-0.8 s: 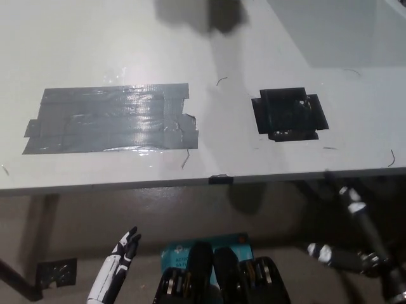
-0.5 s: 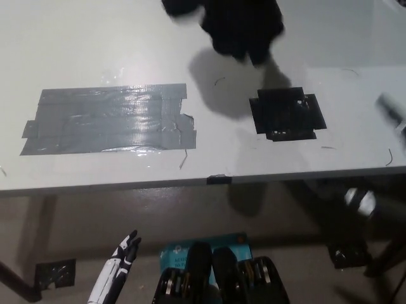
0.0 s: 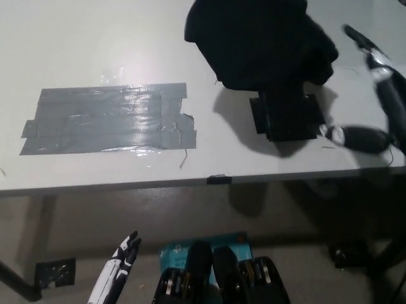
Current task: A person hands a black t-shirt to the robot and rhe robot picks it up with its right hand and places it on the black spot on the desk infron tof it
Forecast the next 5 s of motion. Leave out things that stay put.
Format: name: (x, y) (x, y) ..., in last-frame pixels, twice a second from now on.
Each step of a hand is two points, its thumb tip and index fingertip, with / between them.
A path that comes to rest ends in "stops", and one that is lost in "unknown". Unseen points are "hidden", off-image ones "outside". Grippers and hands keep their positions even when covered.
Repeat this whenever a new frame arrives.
black t-shirt: (261, 37) (267, 49) (267, 59) (271, 65) (272, 52) (273, 73) (273, 98) (275, 102) stops
left robot hand: (140, 239)/(136, 232) (141, 232)/(137, 225) (142, 226)/(138, 219) (142, 223)/(138, 216) (142, 222)/(137, 215) (141, 219)/(137, 212) (141, 219)/(136, 212) (141, 218)/(137, 211) (143, 212)/(138, 205) (142, 204)/(138, 197) (143, 217)/(139, 210)
right robot hand: (310, 129)/(345, 27) (290, 84)/(306, 10) (280, 59)/(279, 2) (289, 53)/(292, 3) (293, 37)/(300, 2) (286, 55)/(281, 14) (276, 93)/(264, 44) (278, 113)/(262, 67) (296, 126)/(271, 73) (358, 128)/(323, 61) (338, 202)/(327, 110)
human hand: outside (285, 11)/(257, 9) (274, 5)/(246, 8) (262, 8)/(230, 21) outside outside outside outside outside outside outside

